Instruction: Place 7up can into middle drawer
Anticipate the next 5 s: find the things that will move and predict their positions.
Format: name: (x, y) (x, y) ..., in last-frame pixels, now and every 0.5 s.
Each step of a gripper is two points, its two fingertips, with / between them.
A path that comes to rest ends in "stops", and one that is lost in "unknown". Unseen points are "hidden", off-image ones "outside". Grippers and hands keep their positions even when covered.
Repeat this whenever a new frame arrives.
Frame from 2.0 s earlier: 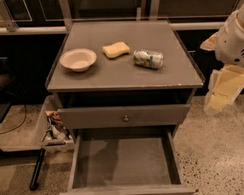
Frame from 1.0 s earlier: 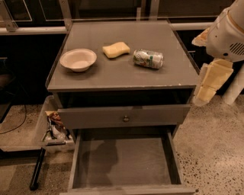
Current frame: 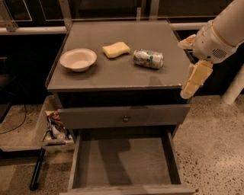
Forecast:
robot gripper: (184, 97)/(178, 45) (177, 95)/(175, 47) (167, 92)/(170, 49) (163, 86)/(168, 46) (161, 81)/(169, 40) (157, 78)/(164, 36) (153, 75)/(160, 34) (150, 75)/(155, 37) (146, 76)/(151, 42) (144, 71)/(147, 48) (144, 67)/(146, 50)

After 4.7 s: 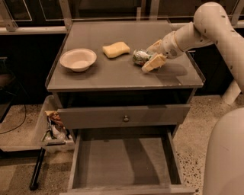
silver and green 7up can: (148, 59) (148, 59) (148, 58) (148, 60) (152, 61) (158, 66) (166, 78) (170, 89) (166, 95) (159, 107) (154, 119)
robot gripper: (143, 70)/(146, 50) (144, 66)/(146, 51) (144, 62)/(147, 50) (144, 64)/(146, 51) (148, 66)/(150, 51) (155, 71)/(156, 55) (165, 85)/(165, 67) (171, 96)/(168, 78) (166, 102)/(164, 84) (158, 114)/(156, 97) (153, 125)/(152, 109)

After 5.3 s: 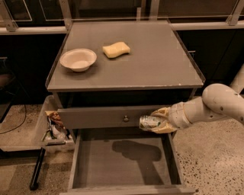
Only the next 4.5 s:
silver and green 7up can: (153, 124) (149, 135) (146, 144) (141, 148) (138, 152) (137, 155) (136, 157) (137, 158) stops
robot gripper: (152, 130)/(151, 115) (148, 141)/(147, 127) (144, 151)/(144, 137) (139, 154)/(140, 141) (136, 158)/(136, 144) (135, 161)/(135, 147) (135, 163)/(135, 149) (137, 169)/(136, 147) (143, 176)/(142, 142) (148, 181)/(145, 139)

